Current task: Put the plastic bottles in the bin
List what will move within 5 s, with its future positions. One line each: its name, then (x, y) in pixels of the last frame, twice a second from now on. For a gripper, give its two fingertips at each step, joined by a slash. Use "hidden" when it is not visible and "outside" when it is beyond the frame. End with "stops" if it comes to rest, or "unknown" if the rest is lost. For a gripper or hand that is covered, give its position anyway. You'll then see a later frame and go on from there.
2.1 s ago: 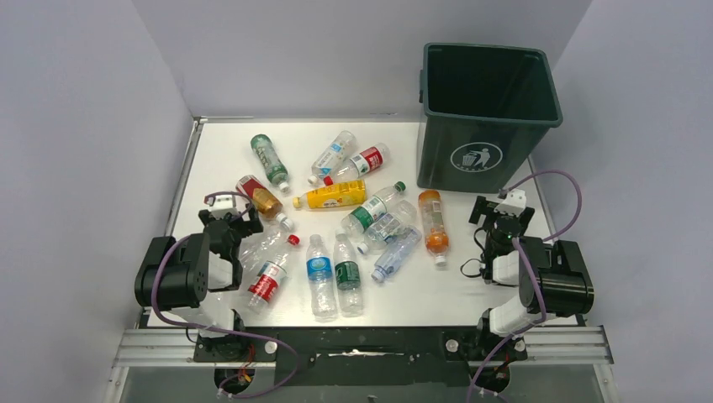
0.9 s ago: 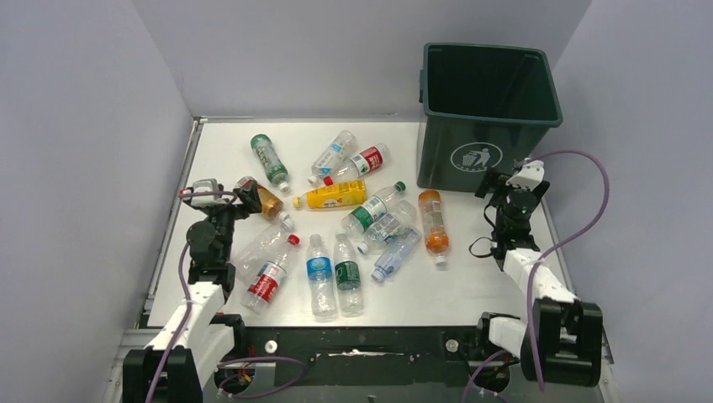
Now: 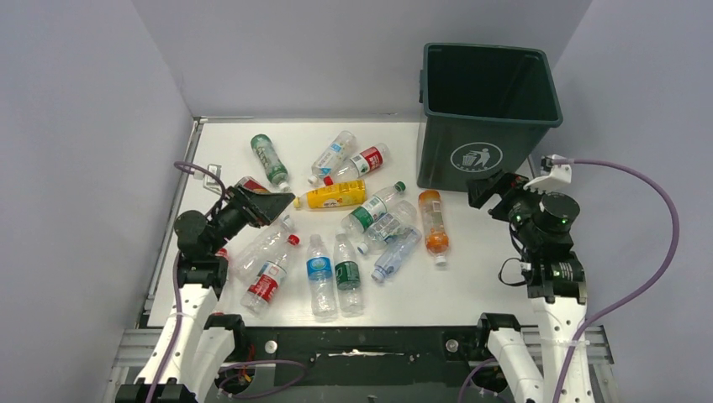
pale blue plastic bottle: (397, 255) (397, 255) (397, 255) (397, 255) (397, 256) (397, 258) (398, 258) (397, 257) (397, 257) (399, 254) (408, 235)
robot's left gripper: (282, 195)/(293, 194) (319, 211)/(327, 214) (354, 209)/(377, 214) (378, 234)/(399, 236) (398, 234)/(423, 233) (404, 235)/(431, 233) (386, 236)/(415, 244) (373, 240)/(399, 257) (381, 249)/(405, 268) (380, 257)/(396, 271) (384, 246)/(397, 256)
robot's right gripper: (470, 179)/(499, 188) (484, 186)/(514, 198) (468, 190)/(498, 202) (463, 207)/(492, 220) (475, 211)/(505, 226) (480, 206)/(510, 223) (478, 209)/(508, 225) (473, 213)/(501, 229) stops

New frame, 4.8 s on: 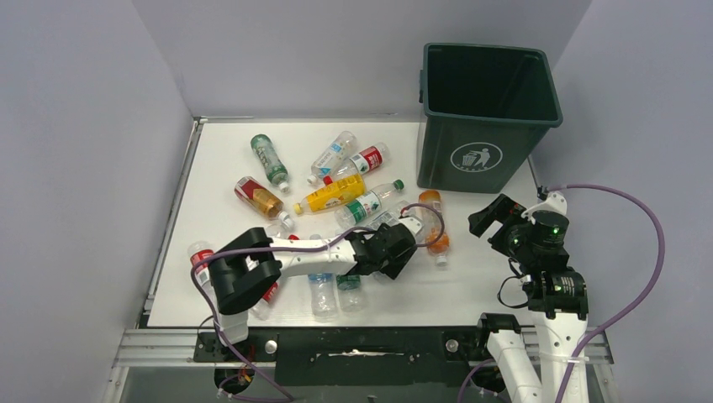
pale blue plastic bottle: (400, 252) (424, 203) (433, 128) (447, 89) (461, 59) hidden hidden hidden hidden hidden hidden
robot's left gripper: (382, 254)/(395, 264) (396, 217)/(411, 227) (405, 151)/(423, 160) (433, 111)/(450, 119) (442, 78)/(458, 86) (441, 69)/(456, 74) (433, 62)/(459, 71) (427, 89)/(452, 100) (356, 128)/(385, 138) (309, 209)/(340, 211) (298, 237)/(328, 238)
robot's right gripper: (472, 216)/(500, 232) (472, 216)/(500, 232) (472, 218)/(500, 234) (471, 222)/(499, 238) (468, 223)/(494, 240) (465, 223)/(492, 239) (464, 222)/(491, 238) (462, 219)/(489, 235) (456, 221)/(483, 235) (431, 231)/(459, 241) (427, 242)/(456, 247)

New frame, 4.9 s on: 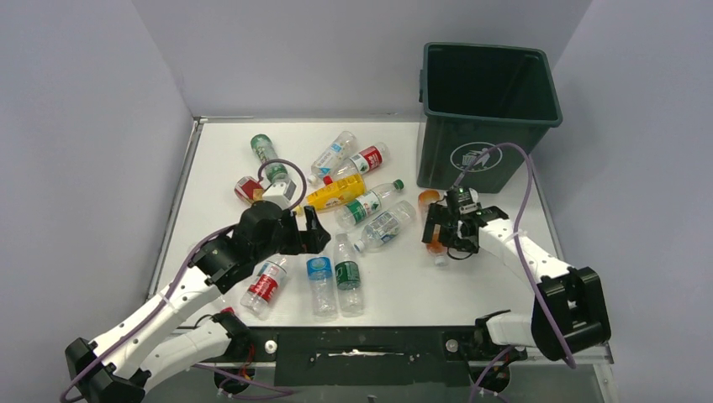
orange drink bottle: (435, 227) (430, 226) (428, 228) (428, 225) (424, 205) (398, 164) (446, 81) (488, 58) (511, 91) hidden hidden
robot's left gripper: (299, 235)/(328, 236) (301, 244)/(330, 245) (302, 257)/(330, 258) (305, 259)/(333, 260) (304, 253)/(332, 255) (306, 249)/(335, 250) stops
robot's right gripper: (427, 242)/(457, 248) (419, 244)/(441, 246) (415, 249)/(434, 251) (417, 253)/(436, 254) (417, 235)/(435, 236) (390, 206)/(408, 202) (426, 112)/(448, 112) (481, 81)/(502, 85) (482, 77)/(514, 84) (432, 124)/(465, 124) (377, 219)/(404, 214)

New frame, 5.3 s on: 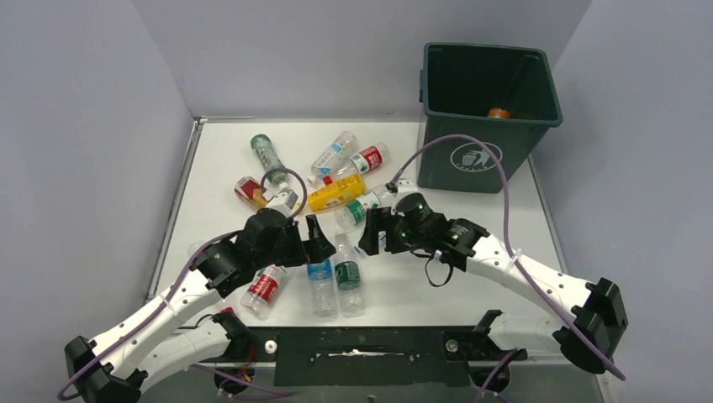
clear bottle with dark green label: (348, 276) (349, 275) (344, 274) (344, 274) (348, 267) (356, 226) (390, 162) (445, 94) (485, 61) (502, 82) hidden
robot's left gripper: (306, 252)/(334, 249) (303, 251)/(330, 248) (297, 252)/(325, 248) (297, 254)/(324, 250) (297, 257)/(324, 252) (298, 257)/(325, 252) (298, 258)/(326, 254) (298, 258)/(326, 254) (301, 261)/(328, 256) (302, 266)/(329, 260) (299, 270)/(327, 263)
robot's right gripper: (361, 244)/(387, 239) (333, 274)/(359, 267) (328, 284)/(353, 277) (336, 286)/(352, 282) (342, 282)/(359, 277) (350, 252)/(368, 247) (375, 183)/(395, 180) (428, 115)/(450, 116) (468, 76)/(489, 79) (495, 67)/(525, 76) (488, 70)/(522, 80)

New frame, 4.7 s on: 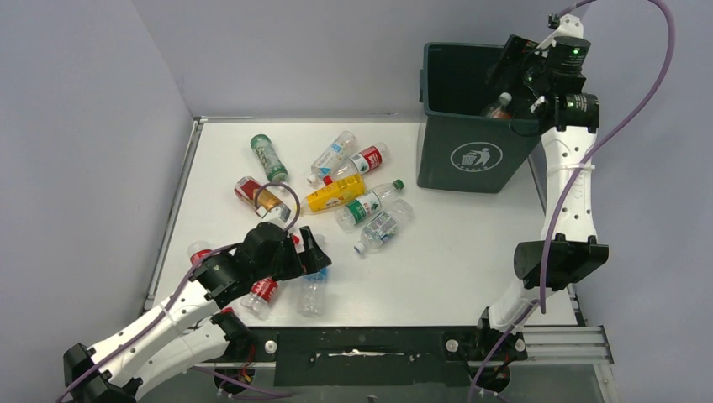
clear bottle with bright blue label: (314, 278) (314, 278) (315, 278) (320, 276) (330, 269) (339, 259) (348, 253) (353, 252) (357, 250) (366, 237) (406, 170)
robot's left gripper: (302, 267)/(329, 261) (299, 272)/(328, 265) (298, 285)/(328, 279) (313, 286)/(331, 284) (321, 285)/(330, 284) (332, 269)/(341, 268) (344, 266)/(352, 266) (352, 264)/(360, 265) (348, 263)/(362, 264) (333, 256)/(356, 260) (326, 256)/(350, 260)
robot's right gripper: (489, 70)/(523, 80) (473, 86)/(508, 94) (408, 173)/(439, 173) (388, 218)/(417, 216) (384, 218)/(412, 217) (368, 222)/(394, 221) (355, 225)/(380, 223) (346, 233)/(370, 230) (347, 233)/(363, 231) (353, 222)/(370, 219) (397, 150)/(417, 150)

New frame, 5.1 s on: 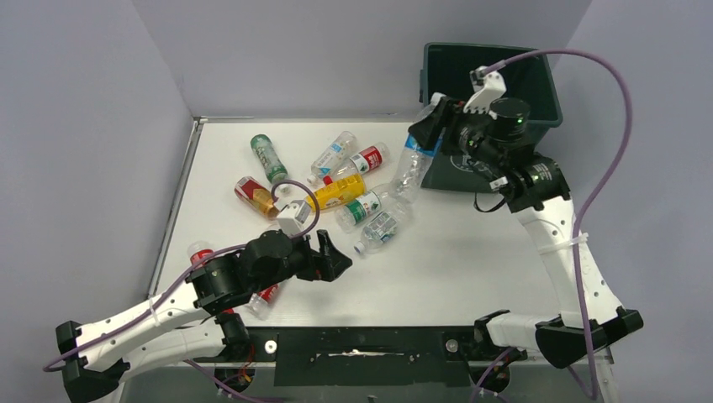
clear bottle with bright blue label: (419, 148) (473, 99) (507, 76) (475, 102) (460, 109) (448, 112) stops
clear bottle with pale label and white cap: (385, 227) (385, 227) (385, 227) (385, 227) (385, 227) (385, 227) (384, 227) (383, 226) (380, 226) (374, 228) (370, 228)
robot's left gripper: (326, 257)/(350, 260) (325, 262)/(350, 265) (331, 266)/(355, 270) (338, 264)/(363, 269) (340, 252)/(367, 261) (344, 242)/(366, 253) (348, 243)/(363, 252) (355, 242)/(363, 247) (354, 244)/(362, 248) (352, 234)/(360, 238) (346, 233)/(354, 236)
robot's right gripper: (413, 128)/(433, 128) (474, 75)/(496, 80) (513, 51)/(534, 61) (505, 41)/(537, 56) (504, 71)/(538, 84) (479, 132)/(511, 142) (472, 148)/(503, 158) (466, 160)/(496, 170) (453, 178)/(481, 186) (437, 187)/(461, 196) (423, 191)/(444, 200)

